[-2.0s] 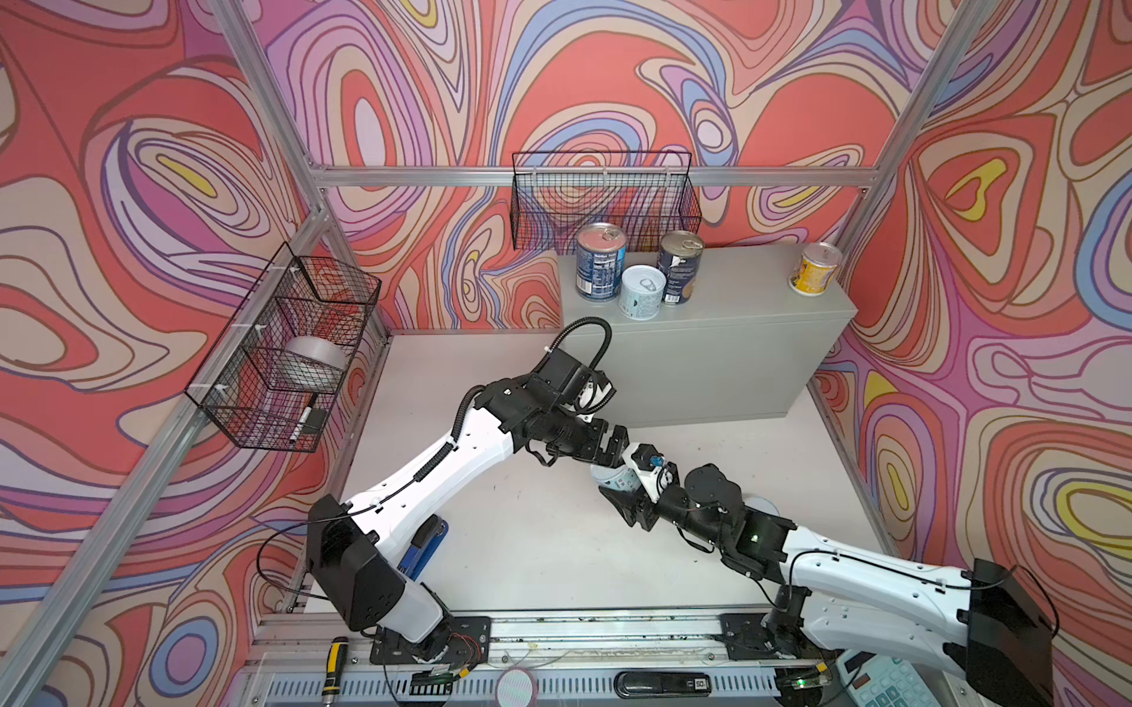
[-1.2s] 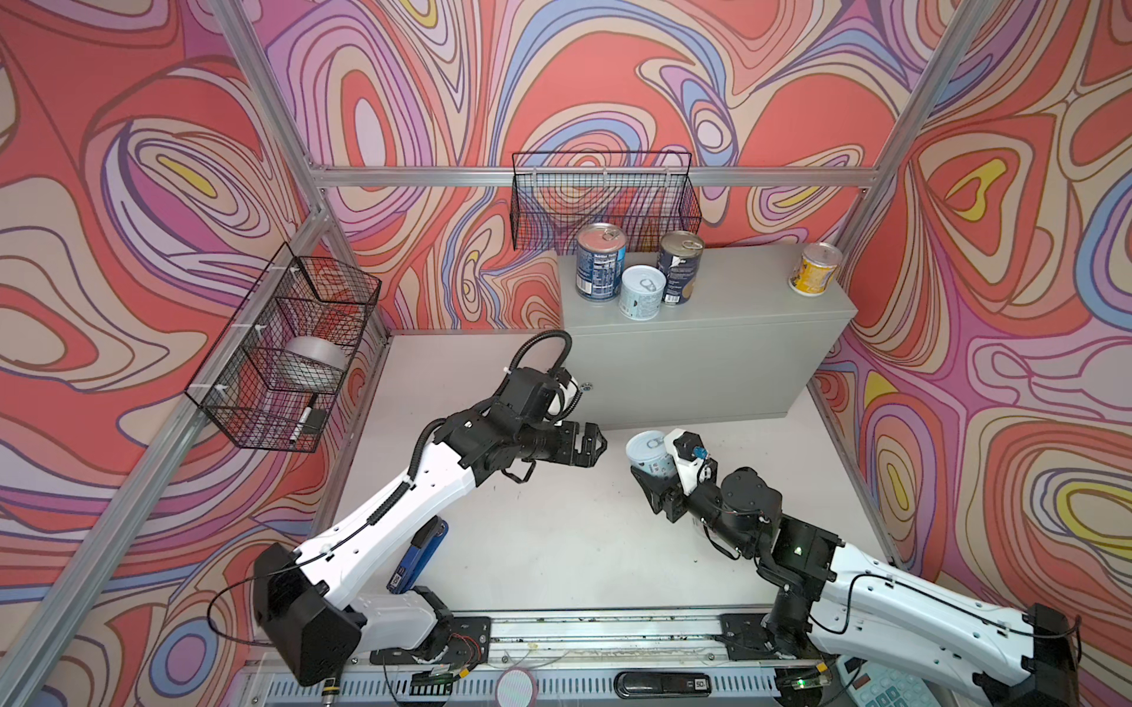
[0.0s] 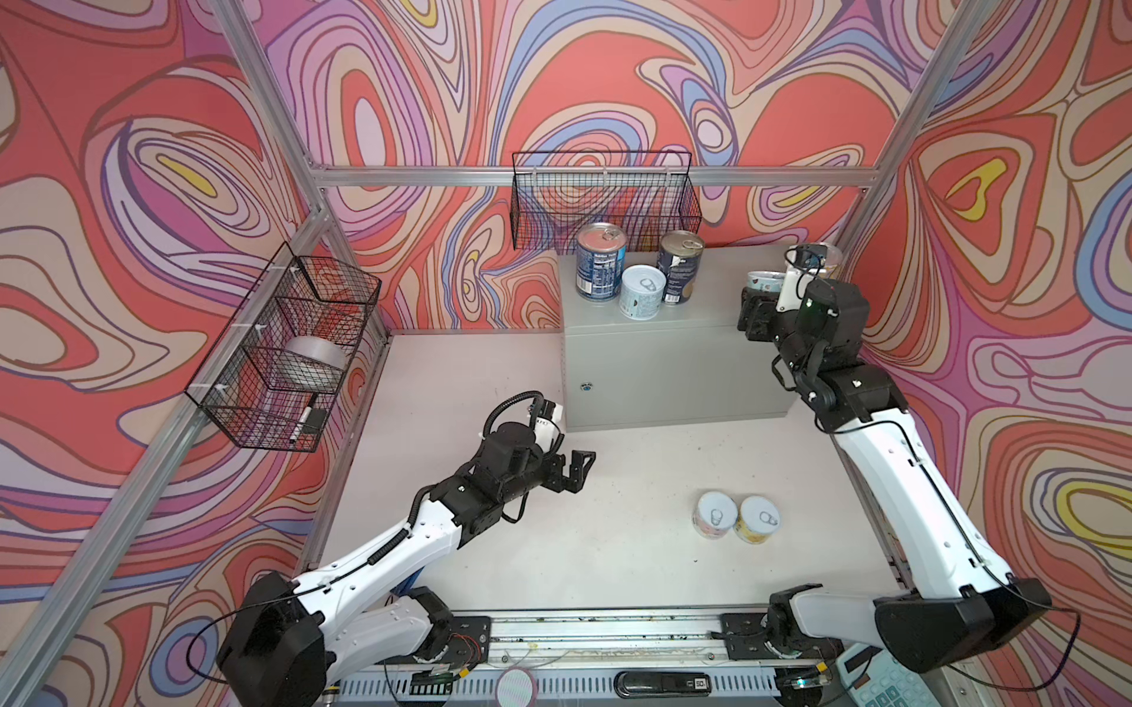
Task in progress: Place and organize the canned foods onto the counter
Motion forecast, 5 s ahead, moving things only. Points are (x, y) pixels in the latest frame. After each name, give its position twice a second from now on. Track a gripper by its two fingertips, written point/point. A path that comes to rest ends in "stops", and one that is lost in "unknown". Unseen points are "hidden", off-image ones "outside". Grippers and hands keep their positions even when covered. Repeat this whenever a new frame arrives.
robot's left gripper: (555, 443)/(594, 456) (569, 446)/(605, 464) (564, 451)/(600, 470) (559, 452)/(595, 472) (556, 452)/(593, 471) (556, 453)/(594, 473) (596, 455)/(632, 484) (650, 484)/(683, 516) (684, 508)/(716, 544) (698, 509)/(728, 542) (703, 502)/(733, 533)
robot's right gripper: (745, 291)/(788, 293) (746, 274)/(785, 276) (738, 276)/(777, 276) (745, 268)/(784, 272) (735, 271)/(784, 275) (744, 264)/(798, 264) (769, 341)/(824, 346) (783, 419)/(833, 425) (795, 450)/(845, 459) stops

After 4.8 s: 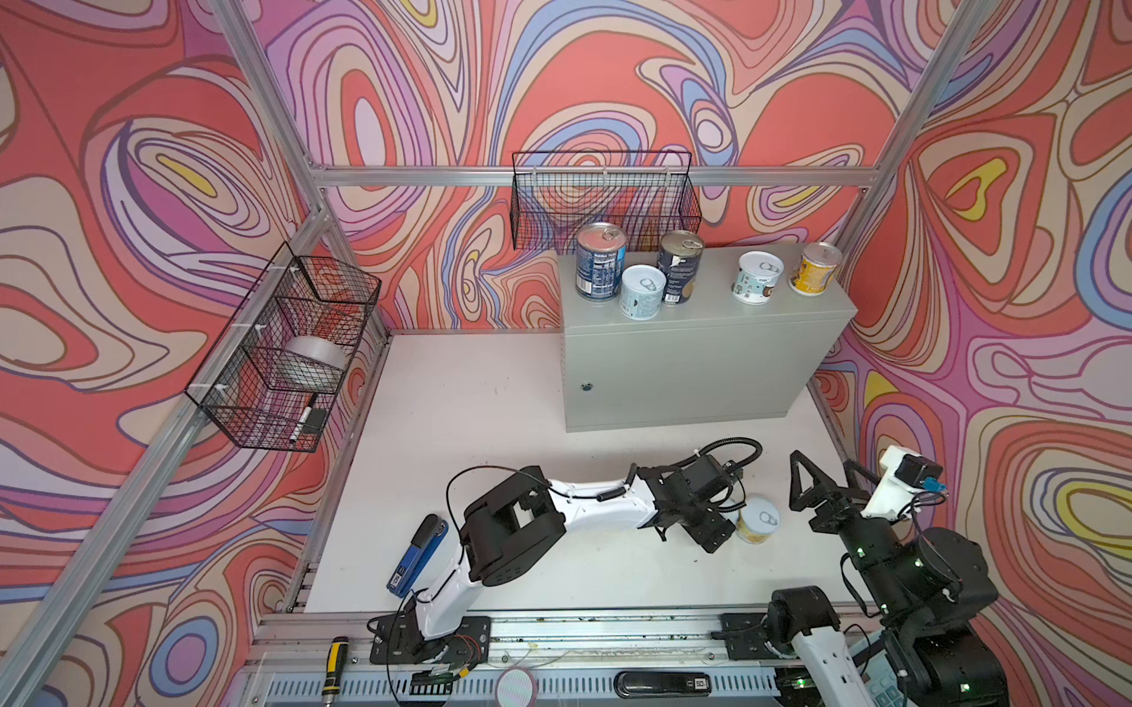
pink can: (715, 514) hidden hidden hidden hidden hidden hidden hidden hidden hidden (610, 460)
robot's left gripper: (699, 506)/(729, 538) (707, 501)/(734, 530) (711, 498)/(737, 526) (697, 496)/(722, 523) (650, 461)/(679, 484) (628, 460)/(659, 482) (604, 447)/(636, 464) (576, 438)/(610, 451) (583, 447)/(616, 458) (590, 450)/(622, 459) (593, 451)/(626, 459)
robot's right gripper: (794, 452)/(845, 461) (791, 453)/(841, 461) (788, 454)/(838, 461) (778, 454)/(826, 458) (743, 449)/(783, 451) (710, 435)/(740, 438) (668, 443)/(693, 437) (603, 477)/(630, 451) (587, 476)/(614, 443) stops

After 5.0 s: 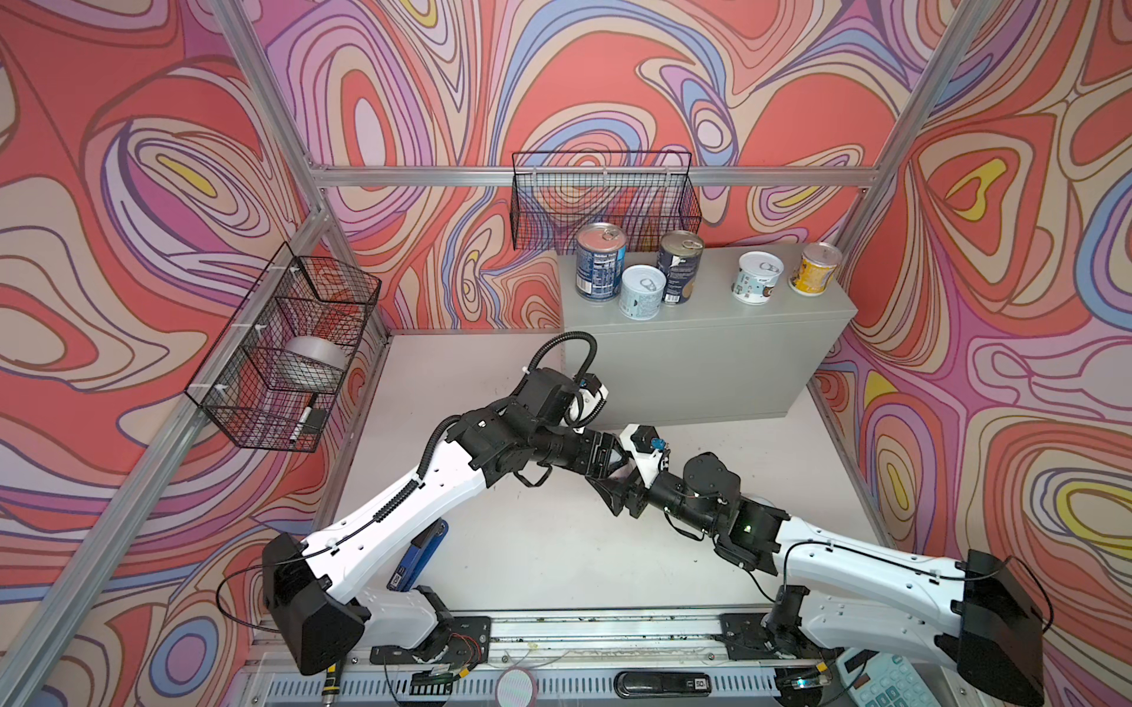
pink can: (610, 460) (612, 461) (621, 465) (640, 456) (665, 450) (682, 439) (692, 416) (707, 379) (728, 341) (752, 311) (736, 306)
robot's left gripper: (593, 451)/(626, 459) (595, 450)/(627, 457) (581, 435)/(624, 443) (550, 436)/(595, 442) (541, 449)/(584, 460) (553, 467)/(589, 487) (564, 469)/(598, 493) stops
robot's right gripper: (586, 475)/(613, 442) (589, 473)/(613, 444) (598, 476)/(624, 450) (617, 467)/(646, 444) (646, 457)/(680, 442) (661, 445)/(698, 436) (682, 415)/(723, 414) (677, 383)/(722, 382) (711, 335)/(756, 338) (727, 306)/(769, 312) (713, 301)/(752, 305)

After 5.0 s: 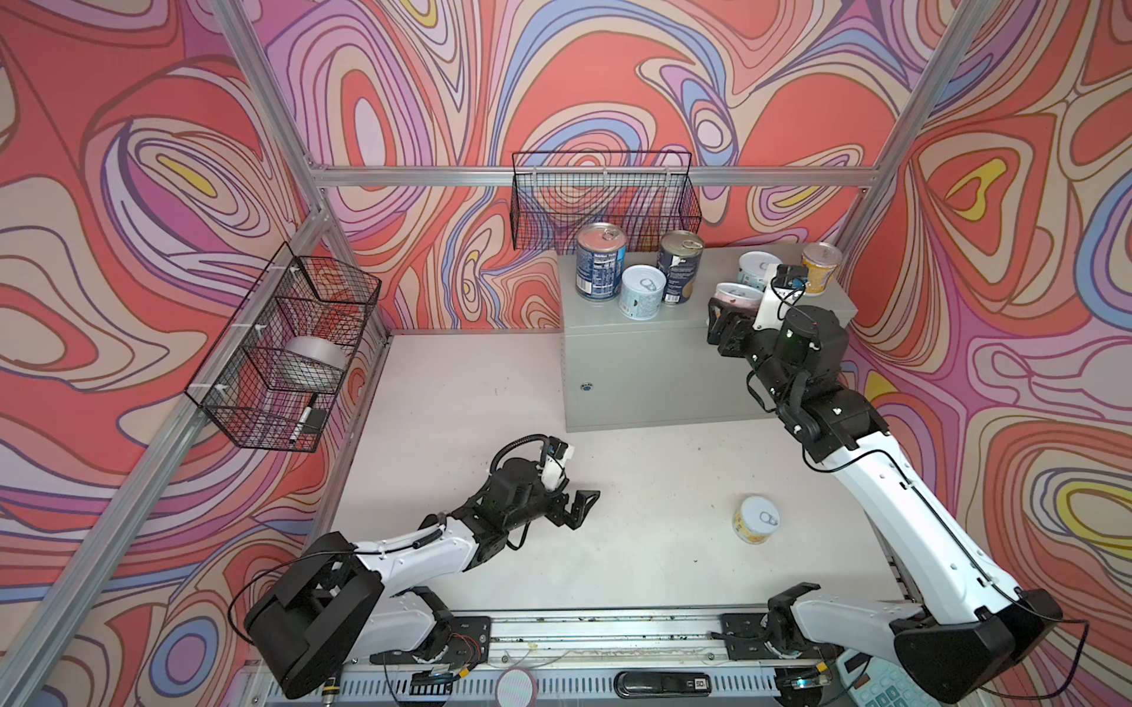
pink can: (736, 306) (729, 297) (716, 296) stops
robot's left gripper: (565, 471)/(598, 494) (565, 472)/(598, 494) (565, 471)/(598, 494) (564, 471)/(598, 494) (564, 472)/(597, 495) (564, 472)/(597, 495) (565, 473)/(598, 496) (567, 474)/(600, 496) (571, 475)/(603, 498) (594, 479)/(624, 505) (660, 483)/(687, 514)
robot's right gripper: (713, 301)/(752, 305) (707, 293)/(746, 295) (694, 294)/(734, 295) (703, 287)/(743, 291) (703, 281)/(743, 285) (697, 275)/(743, 279) (693, 269)/(744, 269) (718, 282)/(772, 282) (736, 349)/(792, 349) (773, 434)/(826, 452) (807, 454)/(856, 483)

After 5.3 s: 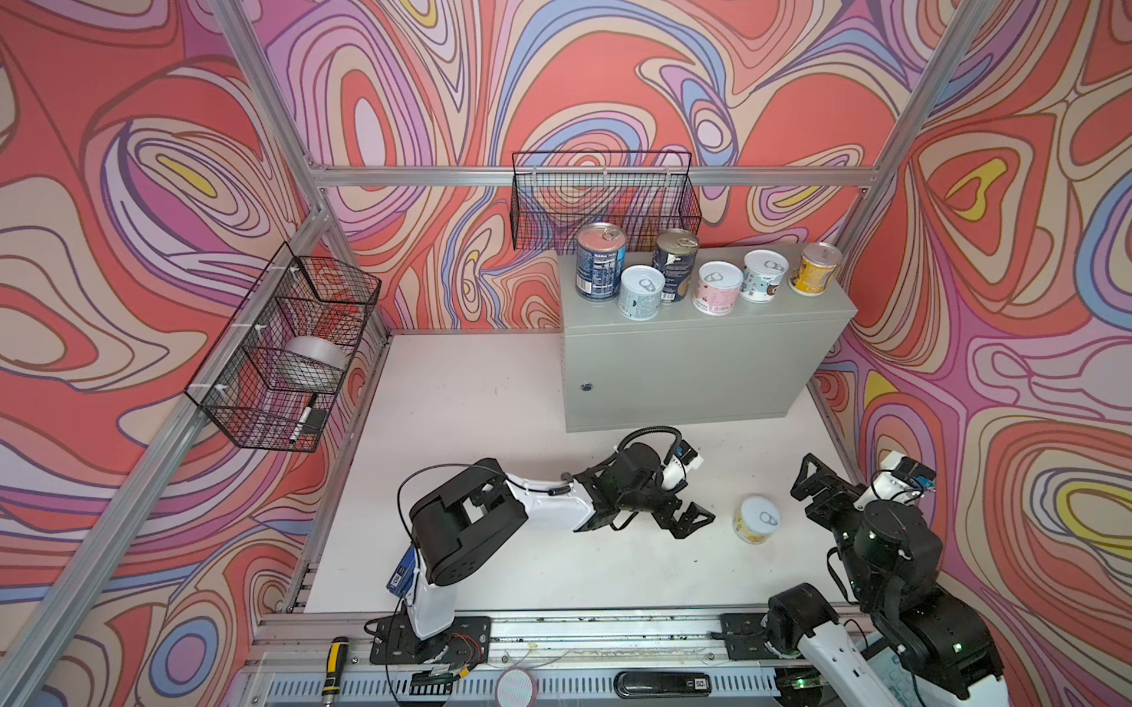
pale yellow can: (757, 518) (757, 518) (757, 518) (761, 521) (763, 519) hidden (865, 486) hidden (868, 488) stops
robot's left gripper: (687, 487)/(714, 520) (727, 498)/(752, 534) (737, 504)/(761, 539) (742, 509)/(766, 545) (746, 502)/(773, 538) (751, 503)/(775, 533) (751, 509)/(768, 530) (725, 499)/(749, 523) (668, 471)/(703, 506) (518, 414)/(562, 425) (451, 401)/(496, 404)
robot's right gripper: (808, 456)/(857, 486) (820, 461)/(868, 490) (827, 462)/(874, 493) (829, 463)/(875, 494) (829, 463)/(875, 494) (831, 464)/(876, 495) (814, 461)/(860, 486) (800, 457)/(847, 479) (732, 423)/(777, 433) (742, 424)/(789, 436) (748, 404)/(790, 420)

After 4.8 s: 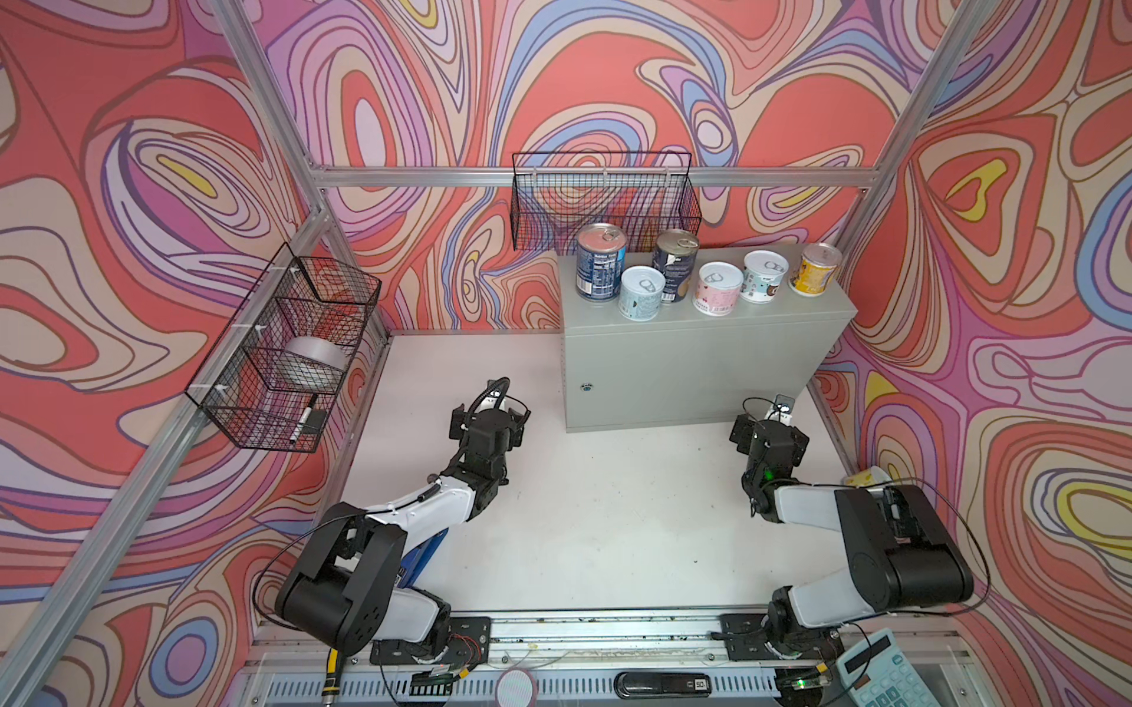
pale yellow can: (868, 488) (868, 488) (868, 488) (869, 488) (871, 488) (874, 488) (879, 488) (891, 497) hidden hidden hidden
robot's left gripper: (465, 405)/(509, 410) (450, 404)/(495, 408) (453, 415)/(498, 420) (459, 413)/(504, 420) (472, 413)/(517, 423) (505, 403)/(550, 418) (527, 407)/(570, 424) (535, 404)/(579, 422) (540, 396)/(583, 415) (542, 400)/(585, 421) (547, 403)/(589, 424)
robot's right gripper: (747, 415)/(792, 429) (741, 401)/(783, 414) (746, 403)/(788, 419) (758, 405)/(801, 425) (803, 443)/(841, 476) (849, 462)/(884, 505) (852, 470)/(882, 514) (855, 477)/(880, 520) (845, 467)/(873, 507) stops

